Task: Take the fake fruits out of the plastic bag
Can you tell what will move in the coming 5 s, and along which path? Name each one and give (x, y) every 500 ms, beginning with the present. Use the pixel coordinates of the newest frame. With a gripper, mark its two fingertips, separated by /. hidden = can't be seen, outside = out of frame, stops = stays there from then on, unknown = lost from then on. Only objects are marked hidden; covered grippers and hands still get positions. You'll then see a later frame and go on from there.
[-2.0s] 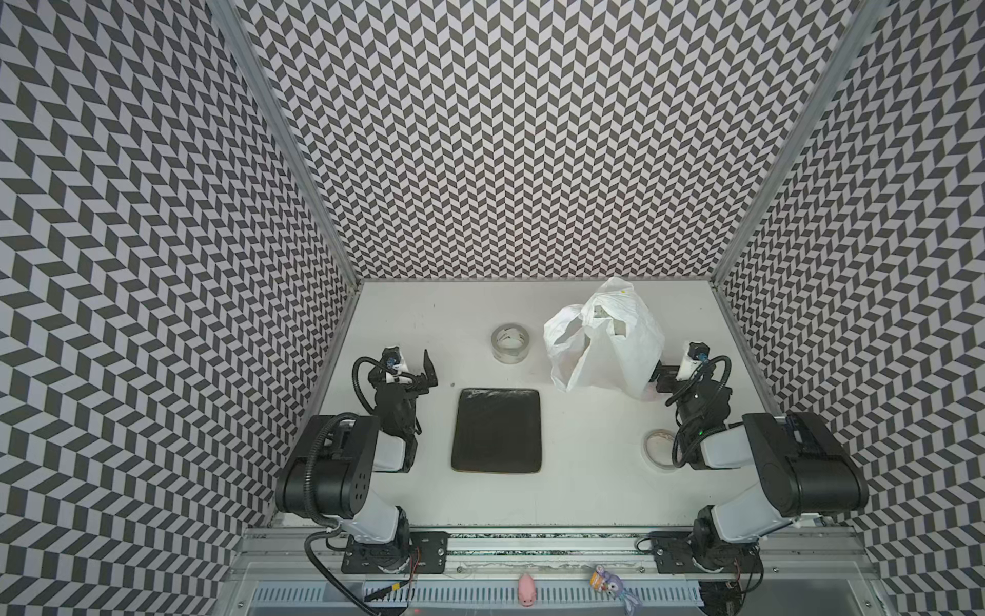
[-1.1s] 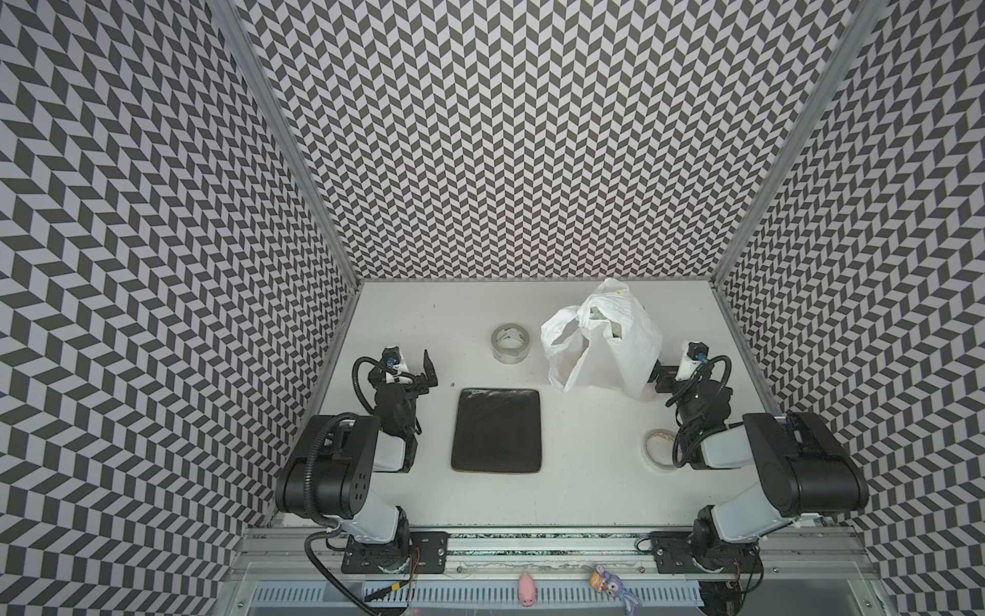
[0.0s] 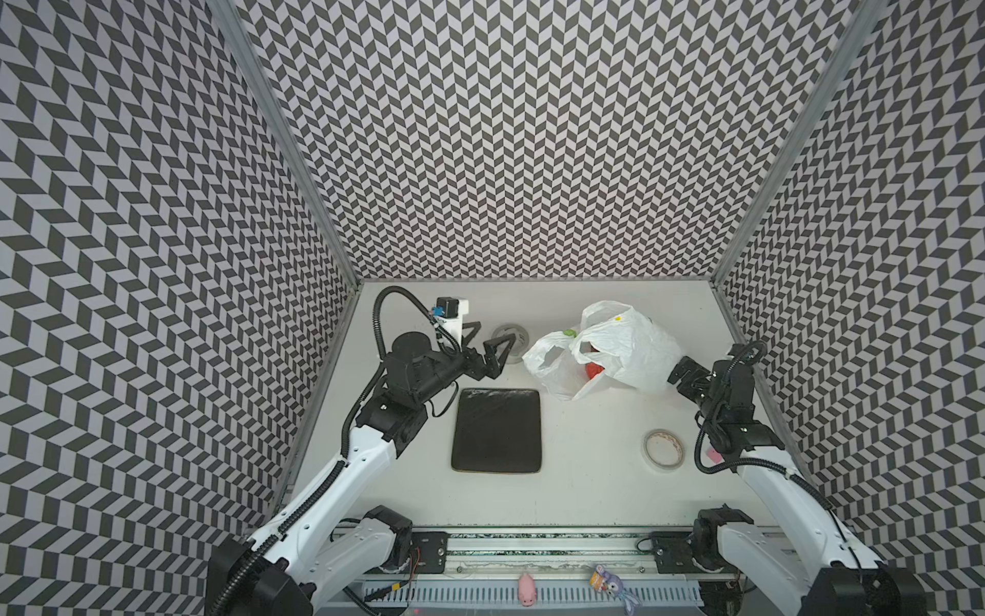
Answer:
white plastic bag: (608, 350) (613, 353) (615, 371) (617, 374) (617, 375) (616, 375) (613, 368) (609, 355) (605, 342) (602, 351) (602, 354)
red-orange fake strawberry: (594, 370) (593, 368) (596, 368) (597, 368) (597, 368) (597, 368) (591, 363) (582, 354) (573, 345) (573, 351) (568, 356)
red fake strawberry: hidden hidden (622, 367) (622, 367) hidden hidden hidden hidden (594, 348) (596, 354) (593, 359)
green fake pear: hidden hidden (639, 373) hidden hidden hidden hidden hidden hidden (613, 365) (613, 368)
left gripper: (479, 325)/(514, 337) (545, 345)/(557, 354) (555, 344)/(564, 349) (565, 343)/(571, 348) (569, 345)/(574, 349) (571, 346)/(576, 349) (570, 332)/(575, 335) (566, 308)/(571, 312) (562, 283)/(566, 288) (569, 328)/(574, 333) (566, 330)/(571, 333)
right gripper: (668, 379)/(685, 357) (673, 379)/(691, 356) (698, 380)/(718, 360) (691, 362)/(718, 348) (659, 365)/(680, 347) (624, 375)/(633, 349) (616, 369)/(622, 341) (627, 353)/(636, 328) (639, 337)/(650, 314) (636, 363)/(656, 343) (619, 382)/(633, 368)

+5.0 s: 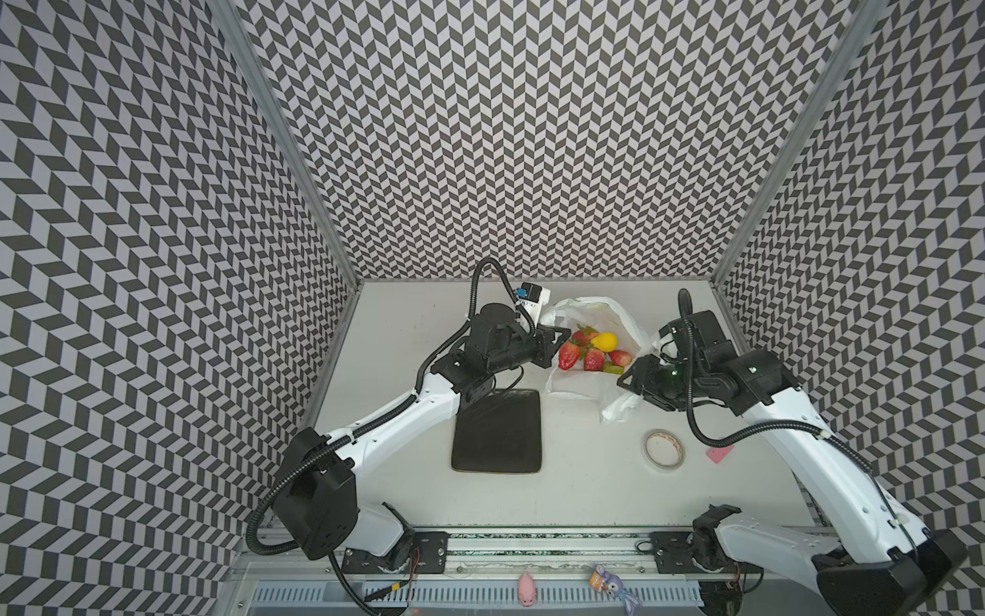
white plastic bag: (602, 354) (595, 370) (589, 368) (588, 367) (587, 369) (590, 374) (579, 362) (572, 354) (576, 358) (589, 370) (598, 377)
left gripper: (566, 330)/(571, 333) (545, 324)/(549, 329) (491, 317)/(525, 324) (534, 360)/(565, 369) (565, 374)/(589, 385) (579, 358)/(595, 372) (568, 361)/(586, 375) (566, 364)/(584, 377) (574, 360)/(590, 374) (583, 350)/(597, 366) (586, 349)/(599, 366)
right gripper: (619, 382)/(633, 368) (626, 419)/(633, 412) (617, 415)/(621, 411) (613, 415)/(617, 411) (617, 417)/(622, 412) (620, 421)/(625, 417) (613, 400)/(617, 395) (607, 387)/(612, 383) (608, 391)/(612, 387) (613, 404)/(618, 400) (617, 421)/(621, 416)

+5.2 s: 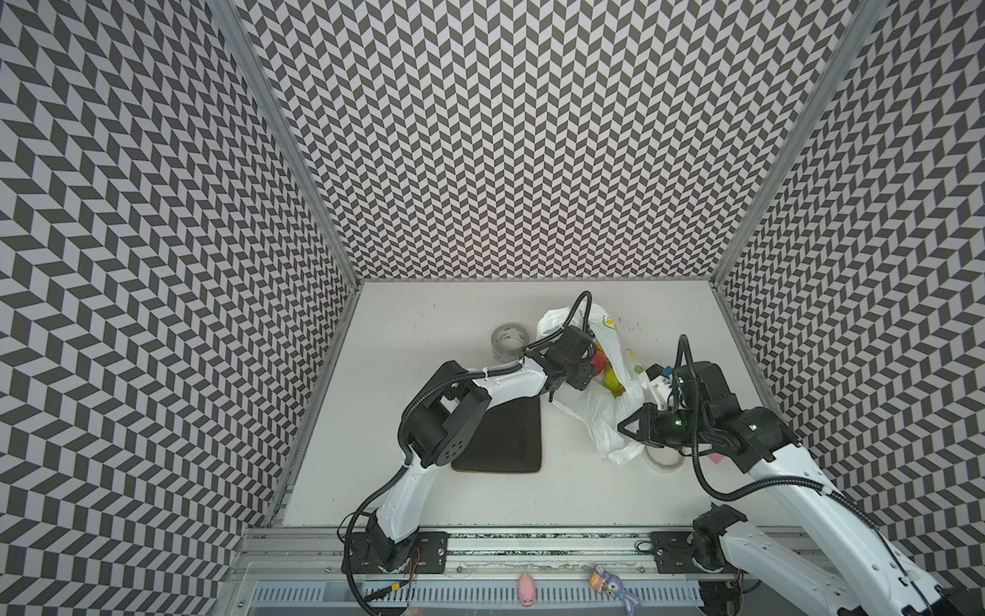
white plastic bag: (600, 379) (599, 375) (601, 372) (602, 370) (593, 357) (591, 344) (594, 347) stops
red fake strawberry: (600, 360) (595, 364) (599, 365) (602, 365) (587, 333) hidden hidden (586, 353) (586, 351) (586, 350) hidden
left gripper: (586, 351)/(599, 368) (582, 344)/(593, 361) (586, 341)/(599, 358) (589, 339)/(601, 355) (578, 325)/(590, 339) (571, 327)/(582, 341) (573, 337)/(583, 351) (577, 348)/(586, 363) (578, 349)/(587, 365) (582, 353)/(591, 370) (585, 350)/(596, 363)
right gripper: (617, 428)/(622, 423) (614, 434)/(619, 429) (611, 433)/(615, 428) (612, 429)/(616, 424) (613, 413)/(617, 409) (599, 369)/(604, 364) (611, 369)/(623, 362) (631, 382)/(651, 371) (639, 336)/(654, 324) (617, 324)/(621, 310) (615, 334)/(619, 320)

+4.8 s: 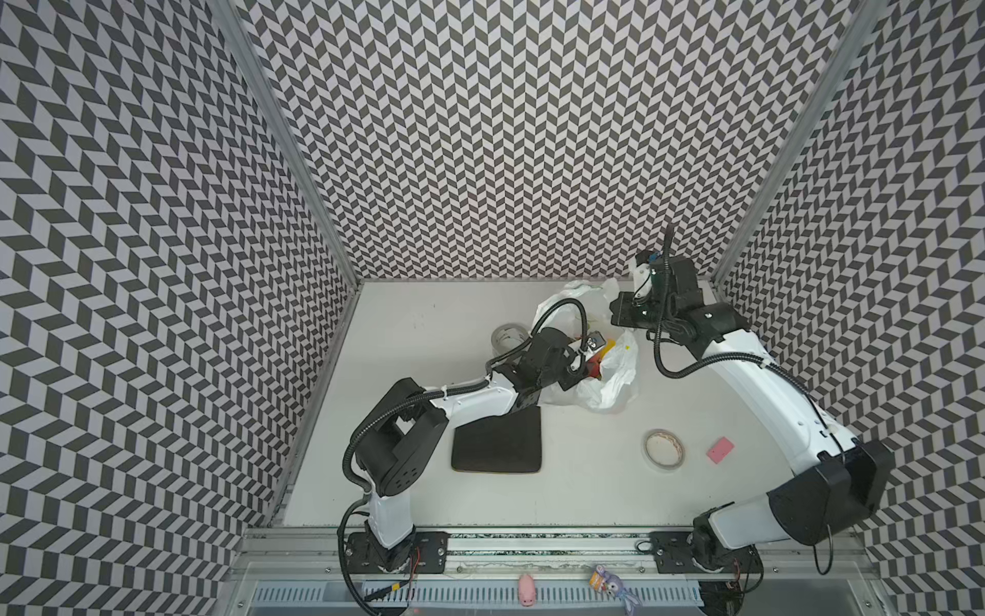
white plastic bag: (588, 348) (596, 359) (597, 362) (603, 362) (601, 372) (604, 369) (604, 367) (603, 359) (597, 340) (567, 331) (562, 328)
red-orange fake strawberry: (593, 367) (589, 360) (598, 343) (602, 347) (602, 348) (604, 346) (606, 346) (610, 350) (617, 346) (561, 344) hidden
yellow fake lemon: (606, 346) (598, 354) (609, 371) (619, 376) (621, 378) (621, 376) (621, 373) (621, 374) hidden hidden hidden
left gripper: (586, 356)/(596, 373) (585, 343)/(598, 354) (593, 335)/(610, 354) (597, 339)/(613, 358) (596, 340)/(613, 359) (599, 338)/(615, 356) (600, 337)/(616, 357) (601, 338)/(614, 370) (582, 328)/(599, 359) (487, 304)/(507, 306) (433, 314)/(453, 315)
right gripper: (610, 314)/(614, 302) (619, 354)/(625, 338) (621, 345)/(631, 331) (640, 320)/(656, 307) (616, 348)/(622, 331) (611, 360)/(618, 342) (602, 356)/(606, 337) (600, 355)/(606, 339) (609, 352)/(609, 334) (554, 357)/(552, 339) (517, 392)/(520, 376)

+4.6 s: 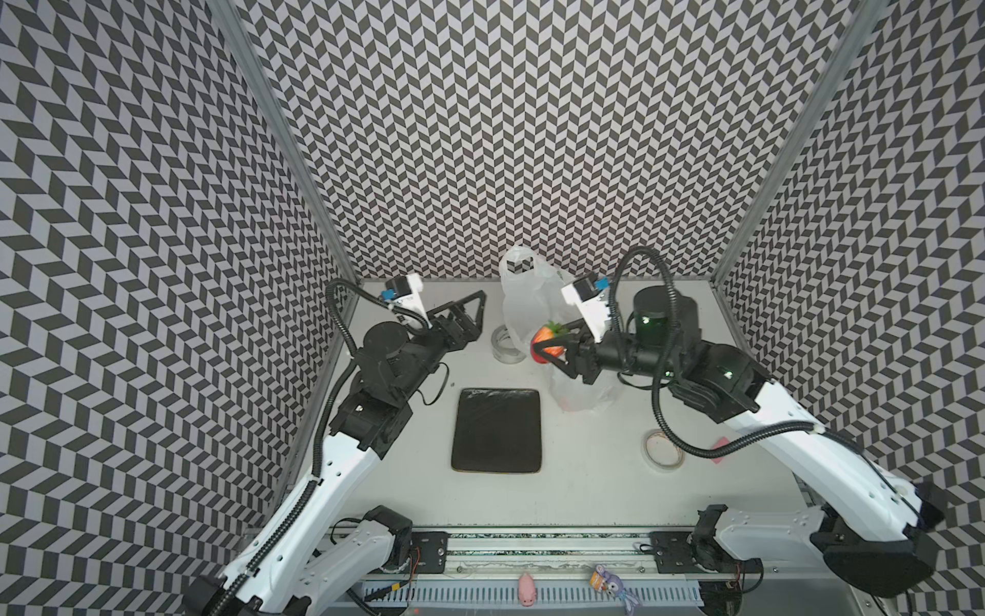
white plastic bag: (560, 330) (562, 327) (564, 325) (565, 325) (565, 328) (565, 328) (568, 331) (593, 313) (609, 316) (604, 346) (598, 352)
red-orange fake strawberry: (546, 343) hidden hidden hidden (489, 444) stops
left gripper: (465, 299)/(485, 294) (425, 318)/(445, 320) (385, 338)/(405, 346) (396, 334)/(414, 336) (457, 317)/(477, 323) (497, 315)/(520, 326) (522, 328)/(528, 334) (550, 326)/(555, 335) (574, 347)/(578, 355) (577, 377)/(582, 383) (567, 375)/(573, 381)
right gripper: (540, 359)/(537, 340) (511, 401)/(516, 384) (481, 443)/(495, 429) (487, 435)/(514, 422) (578, 343)/(596, 325) (584, 308)/(591, 288) (593, 305)/(596, 296) (622, 285)/(626, 276) (640, 291)/(648, 280) (636, 332)/(648, 317) (621, 375)/(629, 360)

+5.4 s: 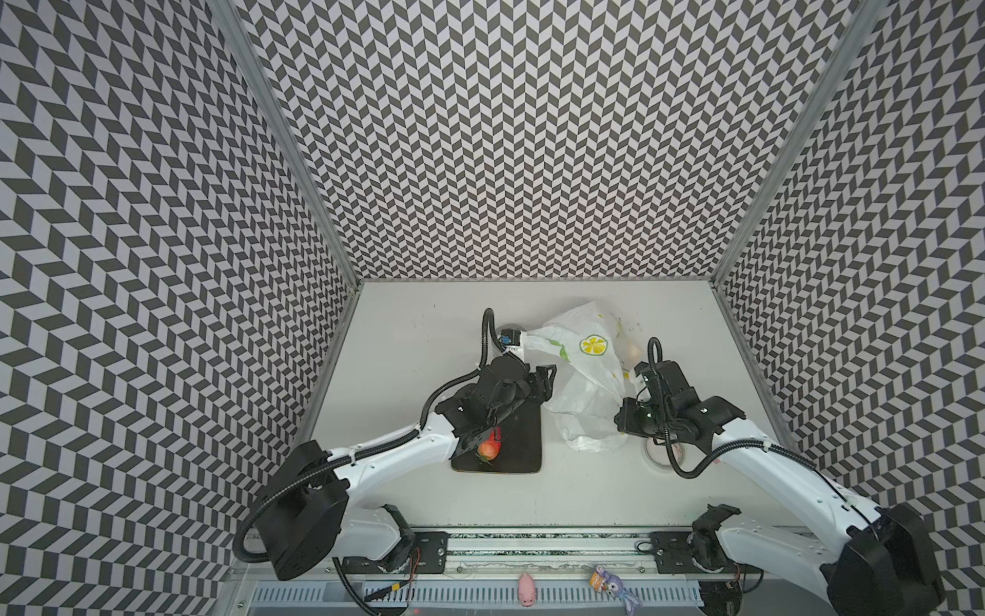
white plastic bag: (586, 373) (582, 365) (582, 365) (584, 368) (585, 367) (584, 367) (583, 367) (585, 359) (593, 353) (598, 361) (602, 362)
left gripper: (545, 365)/(557, 368) (571, 367)/(585, 374) (593, 354)/(606, 365) (582, 368)/(592, 380) (578, 380)/(585, 391) (576, 384)/(582, 394) (574, 386)/(581, 395) (573, 393)/(579, 401) (577, 390)/(585, 399) (584, 357)/(600, 371) (570, 365)/(578, 383)
right gripper: (616, 422)/(620, 416) (606, 403)/(611, 397) (610, 403)/(614, 397) (621, 409)/(626, 401) (620, 402)/(630, 386) (609, 395)/(617, 377) (598, 388)/(600, 371) (608, 371)/(611, 360) (626, 360)/(629, 351) (617, 360)/(622, 350) (615, 357)/(623, 346)

